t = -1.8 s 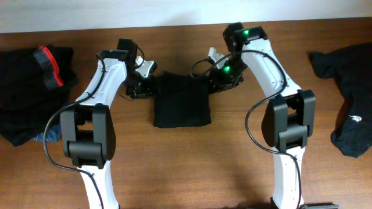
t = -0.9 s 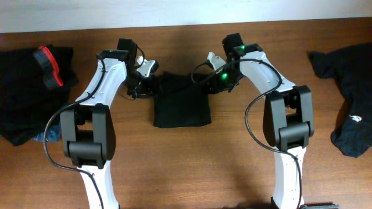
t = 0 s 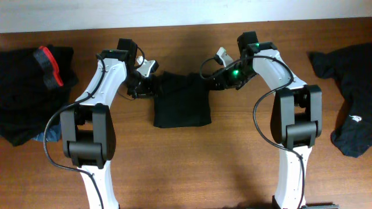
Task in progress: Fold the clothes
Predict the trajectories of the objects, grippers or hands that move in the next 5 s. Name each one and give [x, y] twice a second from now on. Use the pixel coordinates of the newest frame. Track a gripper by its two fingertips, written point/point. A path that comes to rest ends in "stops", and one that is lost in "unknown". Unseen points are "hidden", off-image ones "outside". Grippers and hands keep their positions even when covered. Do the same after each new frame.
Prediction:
folded black garment: [182, 100] [182, 100] [182, 100] [184, 99] [186, 99] [186, 99] [186, 99] [186, 99] [191, 101] [174, 95] [124, 57]
robot's left gripper: [150, 95]/[163, 94] [150, 96]/[163, 95] [150, 96]/[163, 95] [150, 96]/[163, 95] [150, 96]/[163, 95] [147, 104]/[160, 103] [151, 96]/[167, 96] [155, 100]/[170, 98] [171, 103]/[175, 103] [156, 99]/[158, 99] [114, 52]/[117, 51]
robot's right gripper: [207, 89]/[215, 87] [202, 90]/[210, 88] [210, 88]/[210, 88] [225, 87]/[234, 88] [227, 92]/[236, 92] [235, 98]/[246, 99] [252, 89]/[265, 88] [254, 88]/[267, 87] [254, 88]/[267, 87] [254, 89]/[268, 88] [240, 99]/[253, 96]

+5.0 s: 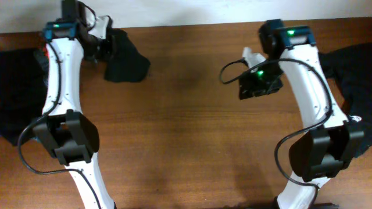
folded black garment: [124, 57] [85, 38] [53, 22] [44, 39] [34, 57] [26, 74] [28, 84] [31, 87] [31, 87] [31, 88] [31, 90]
robot's left gripper: [114, 52]/[117, 51] [74, 34]/[77, 33] [37, 14]/[41, 13] [18, 17]/[22, 16] [17, 46]/[20, 44] [13, 69]/[16, 67] [11, 89]/[18, 83] [7, 97]/[12, 93] [17, 61]/[17, 61] [19, 58]/[19, 58] [24, 89]/[24, 89]
robot's right gripper: [240, 99]/[253, 96] [232, 110]/[248, 100] [234, 112]/[250, 102] stops

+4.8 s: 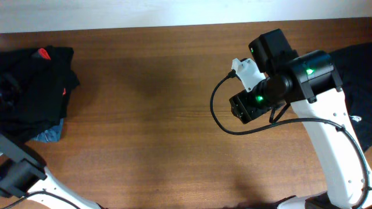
robot's left gripper: [25, 81]/[25, 81] [23, 94]/[28, 87] [5, 90]/[19, 77] [60, 59]/[95, 55] [57, 86]/[95, 84] [66, 136]/[105, 133] stops
robot's right gripper: [234, 113]/[253, 101] [234, 113]/[253, 101] [225, 95]/[253, 79] [248, 55]/[280, 46] [271, 85]/[307, 81] [273, 139]/[308, 137] [273, 140]/[308, 138] [272, 148]/[307, 146] [267, 126]/[298, 124] [262, 126]/[292, 124] [262, 126]/[292, 124]

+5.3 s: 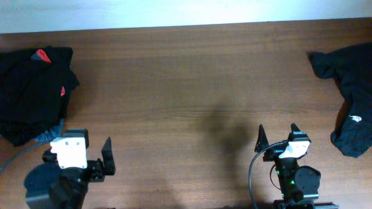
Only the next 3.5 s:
robot's left gripper: [69, 140]/[109, 138] [84, 136]/[119, 136] [90, 134]/[123, 135] [93, 133]/[126, 135] stops

